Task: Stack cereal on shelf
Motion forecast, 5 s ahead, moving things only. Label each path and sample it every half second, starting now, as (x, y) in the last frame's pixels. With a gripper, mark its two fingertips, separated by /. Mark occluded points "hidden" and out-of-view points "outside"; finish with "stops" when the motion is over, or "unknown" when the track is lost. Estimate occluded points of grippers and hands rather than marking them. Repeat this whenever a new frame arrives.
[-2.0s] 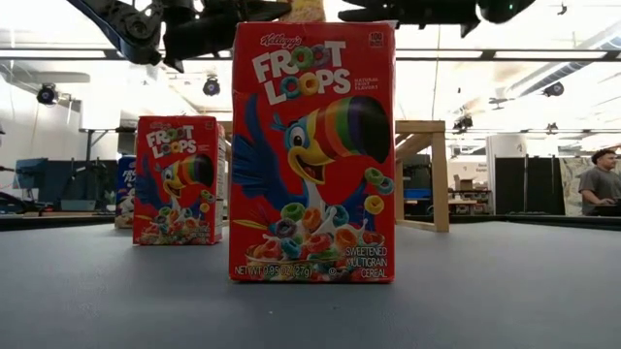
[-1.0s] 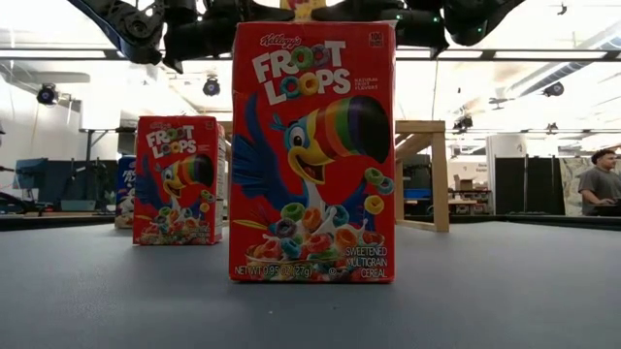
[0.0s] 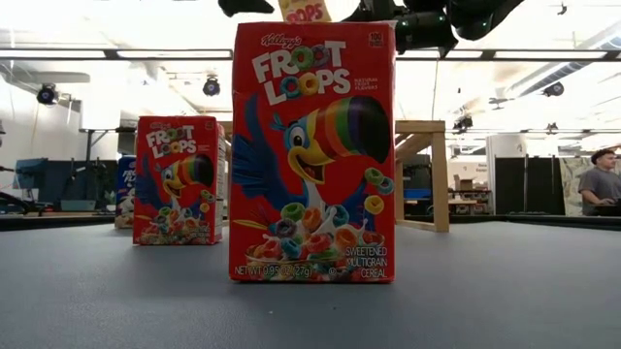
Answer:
yellow Corn Pops cereal box: (308, 23) (312, 27) (312, 29) (312, 29) (312, 29) (308, 32) (308, 34) (312, 36) (316, 37) hidden hidden
robot's left gripper: (271, 13)/outside (289, 7)/outside (299, 22)/(295, 8) (301, 27)/(298, 15) (302, 25)/(299, 16) (301, 26)/(300, 15) (301, 26)/(300, 16) (312, 18)/(310, 11) (320, 40)/(319, 33) (319, 63)/(318, 56) (324, 68)/(322, 62)
robot's right gripper: (323, 39)/(322, 49) (323, 44)/(323, 54) (323, 47)/(323, 56) (323, 46)/(323, 55) (323, 46)/(323, 55) (323, 42)/(323, 54) (323, 43)/(324, 57) (363, 28)/(365, 39) (384, 22)/(384, 35) (384, 23)/(384, 36) (385, 27)/(384, 40)

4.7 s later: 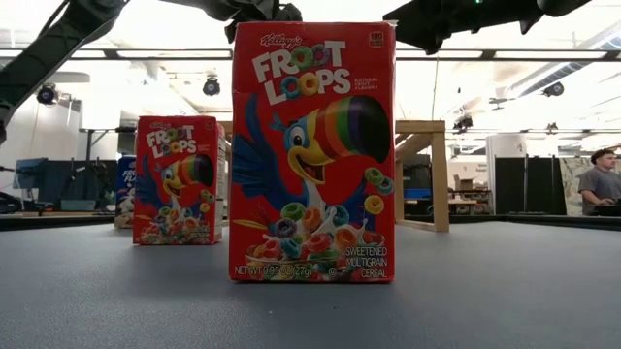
robot's left gripper: (321, 60)/(320, 53) (324, 79)/(323, 73) (317, 83)/(315, 77) (308, 71)/(306, 64) (284, 28)/(282, 19) (276, 25)/(277, 18) (287, 37)/(289, 31) (308, 57)/(308, 51) (308, 69)/(308, 64) (309, 70)/(309, 66) (314, 84)/(314, 79)

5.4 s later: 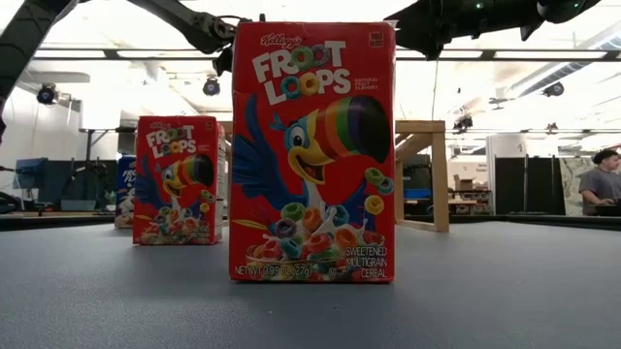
robot's right gripper: (384, 26)/(384, 40) (384, 26)/(384, 40) (384, 27)/(385, 40) (384, 26)/(384, 40) (384, 25)/(384, 38) (384, 24)/(384, 37) (384, 20)/(384, 34) (359, 31)/(363, 38) (328, 69)/(330, 74) (321, 92)/(323, 96) (326, 95)/(327, 98)

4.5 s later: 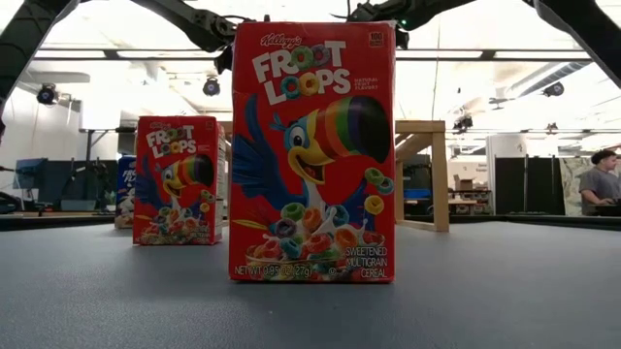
robot's left gripper: (312, 93)/(312, 89) (312, 93)/(312, 89) (312, 93)/(312, 89) (311, 68)/(312, 62) (302, 61)/(303, 53) (282, 42)/(283, 34) (270, 39)/(273, 32) (272, 45)/(274, 38) stops
robot's right gripper: (321, 92)/(323, 96) (326, 95)/(327, 98) (327, 96)/(328, 98) (333, 90)/(333, 92) (339, 92)/(339, 94) (334, 90)/(335, 92) (337, 94)/(337, 96) (333, 107)/(334, 108) (333, 104)/(333, 106) (334, 104)/(334, 105) (333, 95)/(333, 96)

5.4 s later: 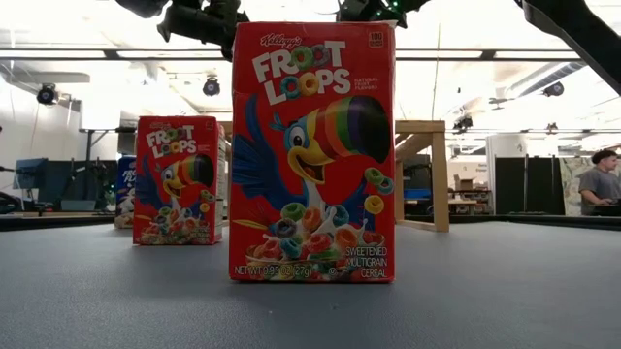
robot's left gripper: (272, 48)/(274, 40) (272, 48)/(274, 40) (272, 48)/(274, 41) (272, 48)/(274, 41) (277, 62)/(279, 55) (276, 57)/(278, 49) (276, 57)/(278, 50) (275, 57)/(277, 50) (263, 36)/(265, 27) (220, 12)/(220, 1) (190, 26)/(189, 11)
robot's right gripper: (335, 101)/(334, 102) (333, 100)/(333, 101) (332, 100)/(332, 100) (327, 97)/(327, 97) (324, 93)/(323, 95) (323, 100)/(323, 102) (323, 97)/(323, 99) (322, 85)/(323, 87) (329, 67)/(330, 71) (342, 23)/(342, 31) (358, 6)/(356, 16)

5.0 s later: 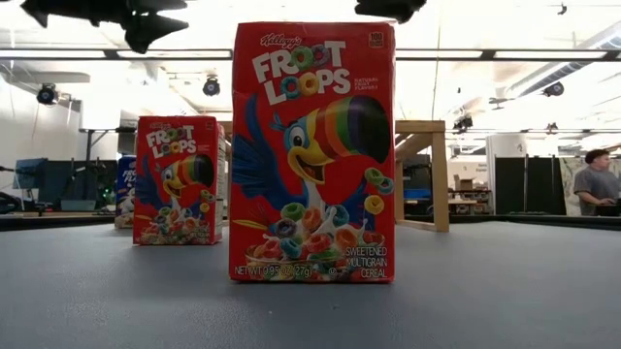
blue Frosted Flakes cereal box: (139, 193) (139, 193) (139, 193) (139, 193) (139, 193) (139, 193) (139, 193) (142, 192) (150, 158) (158, 123) (163, 103)
robot's left gripper: (190, 26)/(189, 11) (188, 77)/(189, 65) (192, 106)/(195, 95) (182, 98)/(186, 91) (156, 118)/(158, 115) (140, 153)/(137, 158) (140, 165)/(138, 170) (144, 166)/(144, 169) (142, 158)/(142, 161) (147, 122)/(148, 122) (170, 70)/(170, 66)
robot's right gripper: (358, 6)/(356, 16) (386, 22)/(381, 32) (391, 30)/(386, 39) (391, 30)/(385, 37) (380, 43)/(375, 47) (374, 43)/(370, 47) stops

